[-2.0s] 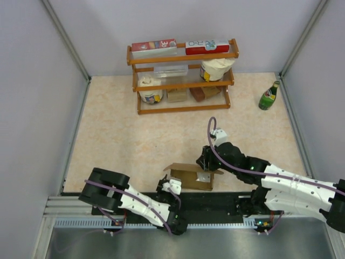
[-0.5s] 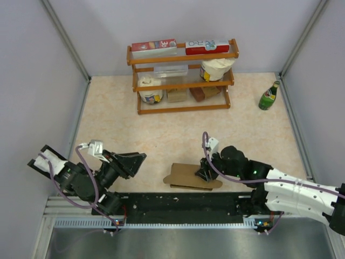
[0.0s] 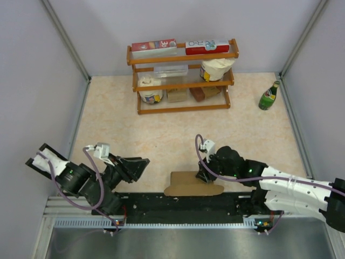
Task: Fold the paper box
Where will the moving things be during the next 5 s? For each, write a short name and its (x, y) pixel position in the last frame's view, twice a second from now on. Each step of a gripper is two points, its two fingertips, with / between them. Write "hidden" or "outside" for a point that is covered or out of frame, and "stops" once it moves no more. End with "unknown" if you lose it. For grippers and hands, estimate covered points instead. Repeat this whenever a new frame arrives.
robot's left gripper: (141, 157)/(148, 159) (161, 171)/(170, 175) (190, 147)/(199, 152) (181, 175)/(186, 179) (179, 188)/(183, 192) (176, 188)/(181, 191) (175, 185)/(180, 188) (168, 178)/(174, 180) (168, 181)/(174, 183) (169, 178)/(176, 179) (167, 170)/(174, 170)
robot's right gripper: (196, 175)/(200, 170) (195, 172)/(201, 166) (197, 172)/(202, 166) (204, 175)/(210, 171) (207, 183)/(214, 181) (208, 185)/(216, 182) (209, 184)/(217, 182) (208, 184)/(217, 182) (205, 183)/(214, 182) (203, 180)/(211, 179) (201, 170)/(210, 169)

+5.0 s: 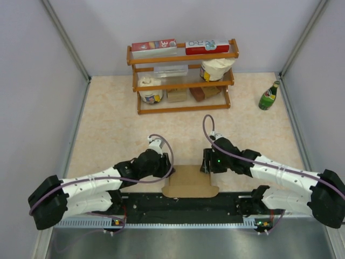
brown cardboard box: (190, 181) (189, 169) (186, 150) (185, 146) stops
robot's left gripper: (168, 169)/(174, 170) (169, 157)/(175, 157) (167, 138)/(173, 138) (157, 131)/(165, 131) (147, 139)/(157, 138) (138, 134)/(152, 133) (155, 150)/(169, 152) (156, 152)/(170, 154) (160, 153)/(173, 155) (163, 154)/(174, 156) (166, 155)/(176, 156)
robot's right gripper: (201, 169)/(210, 169) (199, 158)/(208, 157) (195, 138)/(204, 138) (205, 128)/(214, 129) (216, 127)/(233, 130) (217, 125)/(234, 129) (203, 144)/(218, 145) (200, 151)/(213, 151) (198, 152)/(210, 152) (197, 153)/(207, 153) (196, 154)/(204, 154)

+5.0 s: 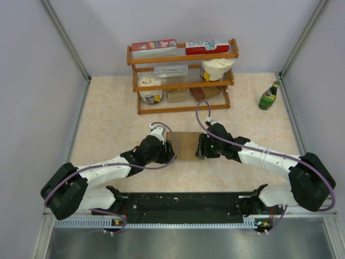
robot's left gripper: (167, 155)/(176, 156) (168, 155)/(176, 156) (167, 154)/(176, 156) (167, 155)/(175, 157) (166, 154)/(175, 156) (165, 154)/(174, 155) (165, 154)/(174, 156) (166, 153)/(175, 155) (165, 152)/(174, 154) (162, 151)/(174, 153) (161, 150)/(173, 152)
robot's right gripper: (196, 154)/(204, 154) (197, 155)/(204, 155) (197, 155)/(204, 155) (198, 154)/(203, 154) (198, 154)/(204, 154) (200, 142)/(208, 141) (197, 134)/(201, 133) (197, 134)/(200, 133) (196, 133)/(199, 133) stops

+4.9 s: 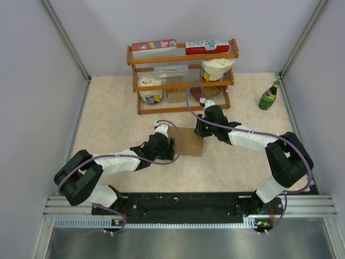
robot's left gripper: (161, 150)/(173, 152) (160, 149)/(173, 151) (158, 148)/(171, 150) (157, 149)/(168, 150) (159, 146)/(169, 148) (163, 146)/(173, 148) (163, 146)/(173, 148) (165, 148)/(173, 150) (166, 149)/(173, 151) (167, 151)/(174, 152) (168, 153)/(174, 153)

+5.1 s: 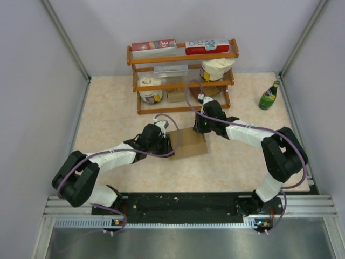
brown cardboard box: (188, 143) (188, 143) (188, 142) (185, 139) (183, 138) (181, 137) (181, 137) (179, 139) (177, 143) stops
robot's left gripper: (169, 153)/(174, 154) (171, 153)/(175, 153) (170, 152)/(174, 152) (167, 150)/(172, 151) (159, 148)/(166, 148) (154, 148)/(162, 147) (161, 147)/(161, 147) (160, 149)/(160, 149) (154, 145)/(154, 145) (158, 142)/(158, 142) (156, 134)/(156, 134)
robot's right gripper: (194, 129)/(196, 129) (194, 128)/(197, 128) (194, 128)/(197, 128) (194, 128)/(196, 128) (193, 128)/(196, 128) (193, 128)/(197, 128) (200, 118)/(200, 118) (201, 140)/(201, 140) (204, 137)/(205, 137) (190, 121)/(190, 121) (187, 125)/(187, 125)

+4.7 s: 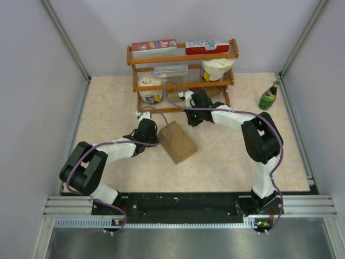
robot's left gripper: (157, 140)/(157, 140) (156, 134)/(156, 134) (159, 134)/(159, 134) (159, 133)/(159, 133) (150, 136)/(150, 136) (160, 140)/(160, 140) (163, 137)/(163, 137) (162, 140)/(162, 140) (169, 156)/(169, 156) (170, 162)/(170, 162) (172, 167)/(172, 167)
robot's right gripper: (188, 124)/(188, 124) (186, 127)/(186, 127) (181, 131)/(181, 131) (182, 132)/(182, 132) (186, 132)/(186, 132) (184, 135)/(184, 135) (183, 137)/(183, 137) (191, 136)/(191, 136) (197, 150)/(197, 150) (196, 157)/(196, 157) (196, 161)/(196, 161)

